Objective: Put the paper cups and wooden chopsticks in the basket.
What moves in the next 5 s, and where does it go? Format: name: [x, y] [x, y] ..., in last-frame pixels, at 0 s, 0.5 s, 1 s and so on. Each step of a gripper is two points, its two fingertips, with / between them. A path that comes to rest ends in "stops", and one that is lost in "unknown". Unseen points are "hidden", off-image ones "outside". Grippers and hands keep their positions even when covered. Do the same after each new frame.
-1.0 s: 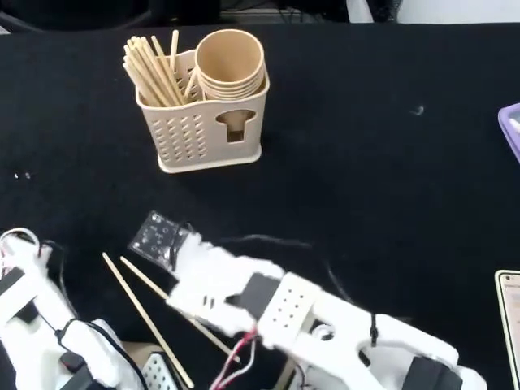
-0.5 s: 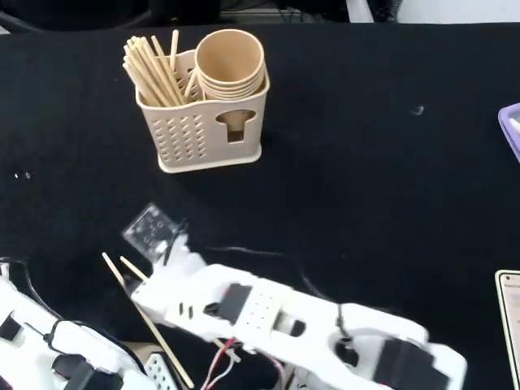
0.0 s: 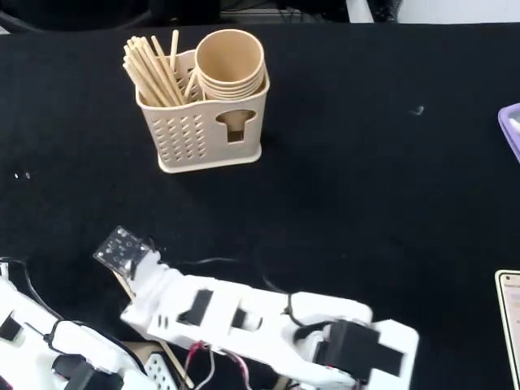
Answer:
wooden chopstick: [148, 320] [148, 320] [149, 320] hidden hidden hidden hidden [180, 266] [180, 109] [161, 54] [167, 52]
wooden chopstick: [180, 309] [180, 310] [182, 310] hidden hidden hidden hidden [184, 263] [184, 106] [165, 52] [171, 50]
right gripper: [141, 309]/[164, 282] [149, 320]/[171, 290] [154, 316]/[168, 292] [163, 302]/[167, 295] [171, 295]/[175, 288] [175, 290]/[178, 284] [171, 282]/[174, 275] [167, 260]/[171, 253] [175, 112]/[189, 101] [140, 24]/[155, 14] [149, 29]/[162, 19]

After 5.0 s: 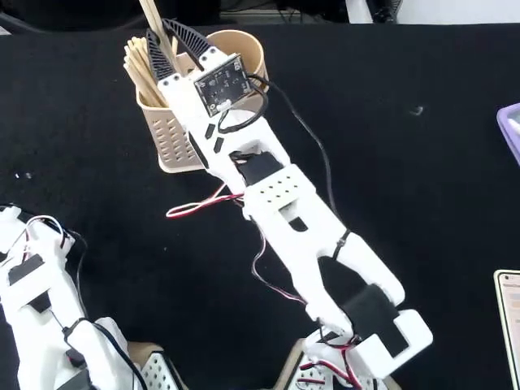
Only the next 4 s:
wooden chopstick: [167, 52] [175, 76] [180, 87] stops
wooden chopstick: [171, 50] [186, 74] [193, 84] stops
left gripper: [19, 262]/[32, 253] [21, 262]/[33, 253] [43, 253]/[55, 246] [80, 246]/[92, 242] [110, 239]/[124, 230] [131, 257]/[142, 257] [113, 258]/[123, 257] [108, 262]/[119, 260] [108, 262]/[119, 260]
right gripper: [149, 29]/[162, 19] [157, 36]/[173, 26] [239, 100]/[252, 94] [283, 182]/[292, 178] [285, 228]/[293, 225] [321, 254]/[330, 253] [335, 263]/[343, 262] stops

